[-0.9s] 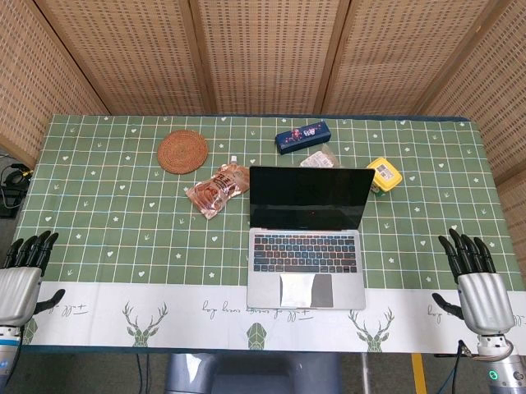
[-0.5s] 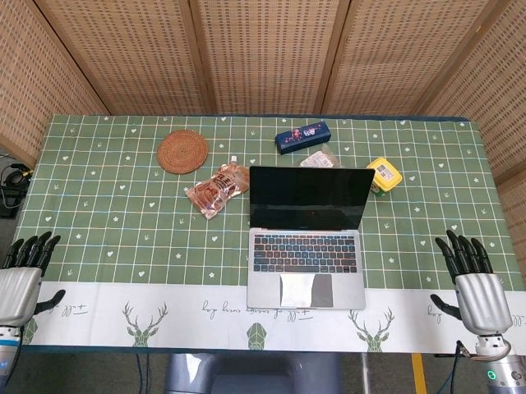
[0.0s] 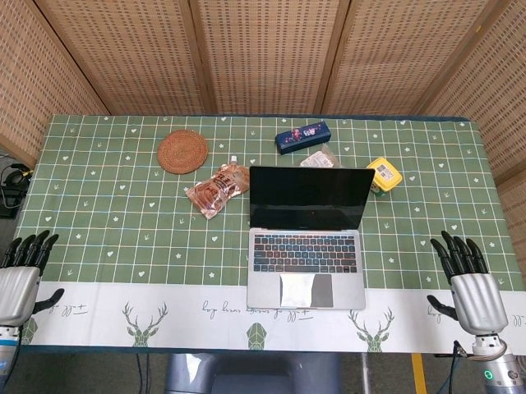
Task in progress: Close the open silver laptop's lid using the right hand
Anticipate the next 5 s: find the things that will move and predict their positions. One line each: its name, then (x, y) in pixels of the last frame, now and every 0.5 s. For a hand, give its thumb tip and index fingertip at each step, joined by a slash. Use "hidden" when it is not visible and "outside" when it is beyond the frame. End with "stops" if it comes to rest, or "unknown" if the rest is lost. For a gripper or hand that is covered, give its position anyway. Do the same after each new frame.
silver laptop: (307, 237) (307, 237) (307, 237) (307, 237) (307, 237) (307, 238) (307, 244) (307, 251) (306, 263) (307, 271) (308, 272)
left hand: (62, 290)/(58, 235) (61, 288)/(55, 233) (59, 286)/(53, 231) (59, 286)/(53, 231) (62, 287)/(57, 232) (64, 288)/(62, 234) (66, 290)/(66, 236) (68, 292)/(69, 238) (70, 293)/(72, 239) stops
right hand: (428, 297)/(431, 240) (418, 277)/(420, 228) (400, 227)/(385, 195) (367, 197)/(353, 166) (355, 190)/(336, 163) (360, 181)/(325, 162) (376, 184)/(322, 168) (374, 199)/(320, 178) (358, 216)/(317, 196) (343, 237)/(313, 221) (336, 254)/(311, 242)

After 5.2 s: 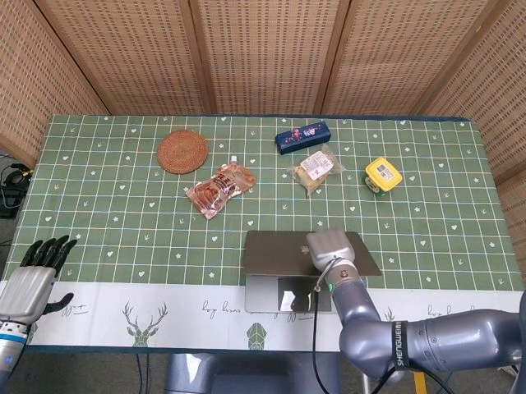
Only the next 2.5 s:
right hand: (334, 259)/(311, 248) (334, 268)/(311, 258) (332, 277)/(313, 265) (328, 283)/(317, 269) (327, 280)/(316, 258) (344, 266)/(336, 220)

